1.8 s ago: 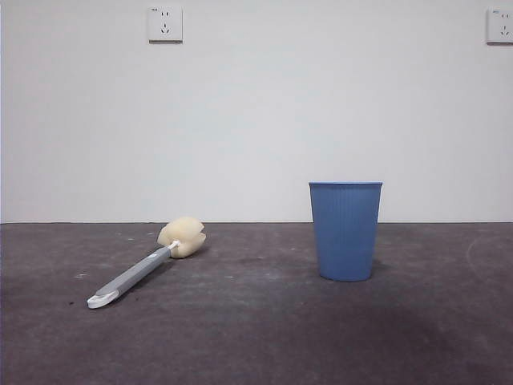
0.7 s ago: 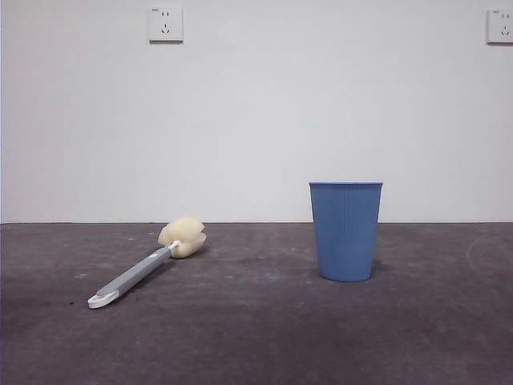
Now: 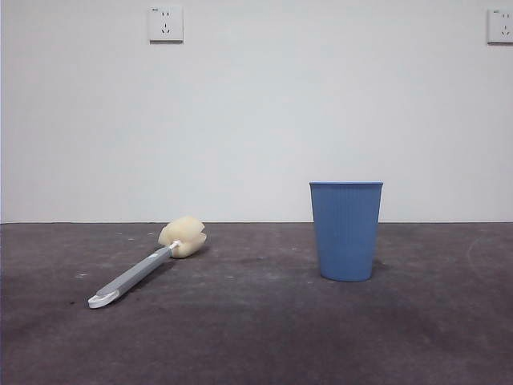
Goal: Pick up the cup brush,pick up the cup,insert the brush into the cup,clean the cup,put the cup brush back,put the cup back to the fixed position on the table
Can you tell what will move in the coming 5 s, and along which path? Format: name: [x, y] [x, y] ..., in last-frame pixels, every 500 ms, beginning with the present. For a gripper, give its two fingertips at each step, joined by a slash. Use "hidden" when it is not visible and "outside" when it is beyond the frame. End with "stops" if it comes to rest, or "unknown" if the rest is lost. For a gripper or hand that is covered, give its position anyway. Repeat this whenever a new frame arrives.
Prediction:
cup brush with grey handle and cream sponge: [151, 261] [151, 261] [151, 261] [151, 261] [155, 261] [162, 215] [117, 117] [100, 112] [92, 121] [91, 123] [100, 125]
blue ribbed plastic cup: [345, 230] [345, 230] [345, 230] [345, 230] [345, 230] [345, 230] [345, 230] [345, 230] [345, 230] [345, 227] [363, 186]
left gripper: outside [2, 94]/[44, 86] [74, 201]/[146, 196] [92, 270]/[163, 274] [111, 286]/[139, 290] [110, 235]/[130, 241] [50, 128]/[71, 136] [17, 123]/[37, 128] [2, 130]/[20, 135] [0, 132]/[18, 136] [0, 135]/[11, 140]
right gripper: outside outside outside outside outside outside [388, 104]/[457, 157] [332, 196]/[404, 215] [309, 225]/[374, 234] [315, 229]/[368, 235] [337, 198]/[392, 187]

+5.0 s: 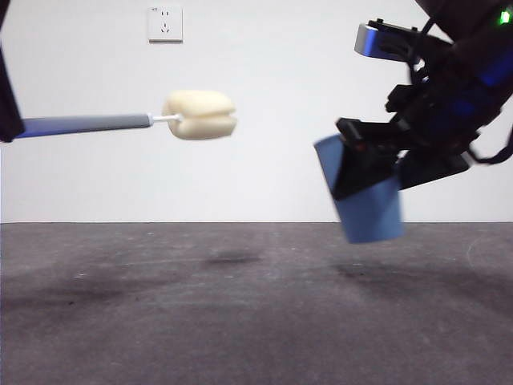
cup brush with grey handle and cream sponge: [99, 124] [122, 157] [156, 190] [179, 217] [150, 216] [195, 215] [143, 196] [88, 127] [141, 192] [167, 248] [170, 259]
blue ribbed plastic cup: [362, 186] [387, 196] [388, 206] [366, 216] [369, 221] [365, 218] [381, 216] [397, 115] [408, 41] [412, 28] [412, 32]
left gripper: [0, 135]/[11, 140] outside outside [30, 223]/[45, 230] [0, 236]/[14, 241] [115, 223]/[135, 233] outside [0, 119]/[10, 123] [86, 201]/[105, 209] [126, 267]/[146, 273] [133, 282]/[156, 288]
right gripper: [335, 197]/[391, 187] [385, 227]/[407, 180] [406, 254]/[399, 179] [391, 269]/[373, 189] [396, 272]/[377, 193] [391, 271]/[374, 191] [400, 266]/[388, 187] [376, 141]/[431, 102] [368, 37]/[449, 37] [369, 17]/[454, 25] [368, 21]/[454, 29]

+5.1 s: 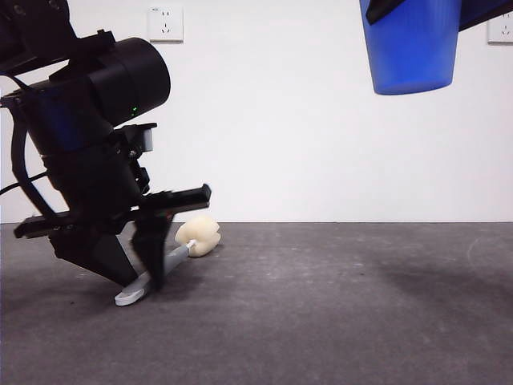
blue ribbed plastic cup: [412, 33] [378, 69] [370, 169] [359, 228] stops
left gripper: [134, 283]/[158, 289] [125, 272]/[195, 261] [115, 199]/[188, 177] [94, 129]/[165, 100] [90, 131]/[161, 103] [91, 135]/[153, 110] [104, 144]/[134, 124] [112, 142]/[125, 132] [91, 136]/[101, 131] [59, 26]/[65, 22] outside
right gripper: [368, 22]/[454, 30] [339, 69]/[413, 78] [336, 174]/[397, 178] [328, 232]/[384, 232] [323, 236]/[389, 234] [353, 197]/[417, 199] [453, 110]/[487, 130] outside outside outside outside

